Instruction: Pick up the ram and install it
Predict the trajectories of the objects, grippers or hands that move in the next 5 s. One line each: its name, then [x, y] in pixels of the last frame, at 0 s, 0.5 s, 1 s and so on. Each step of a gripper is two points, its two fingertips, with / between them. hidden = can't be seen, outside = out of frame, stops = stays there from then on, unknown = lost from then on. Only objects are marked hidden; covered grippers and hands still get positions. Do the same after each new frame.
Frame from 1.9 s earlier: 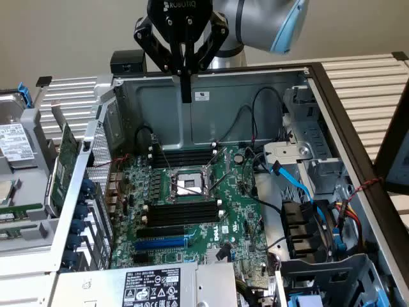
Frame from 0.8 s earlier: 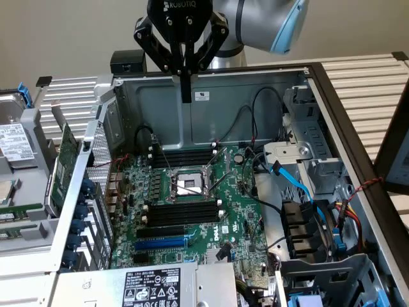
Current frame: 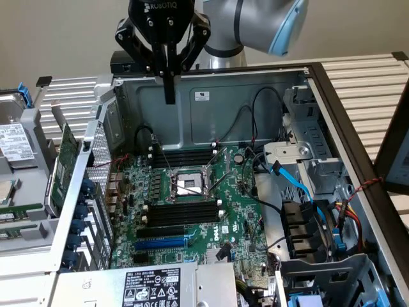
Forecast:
black two-finger gripper: [168, 104]/[173, 104] [153, 105]/[158, 105] [138, 106]/[143, 106] [123, 107]/[128, 107] [108, 109]/[113, 108] [92, 110]/[97, 110] [76, 112]/[81, 111] [61, 113]/[66, 113] [45, 115]/[50, 114] [29, 116]/[35, 116] [14, 118]/[19, 117]

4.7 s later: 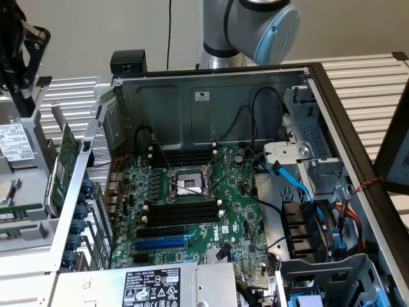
black two-finger gripper: [23, 117]/[28, 116] [9, 118]/[13, 118] [0, 119]/[4, 119] outside outside outside outside outside outside outside outside

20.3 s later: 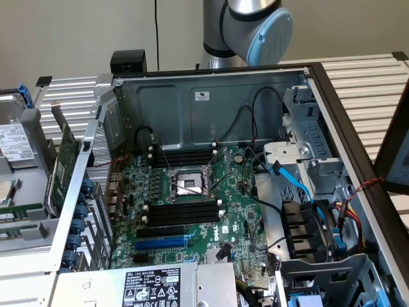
black two-finger gripper: outside outside outside outside outside outside [0, 191]/[1, 188] [1, 194]/[3, 191] [3, 199]/[5, 196] [5, 204]/[7, 200] [7, 210]/[9, 206]

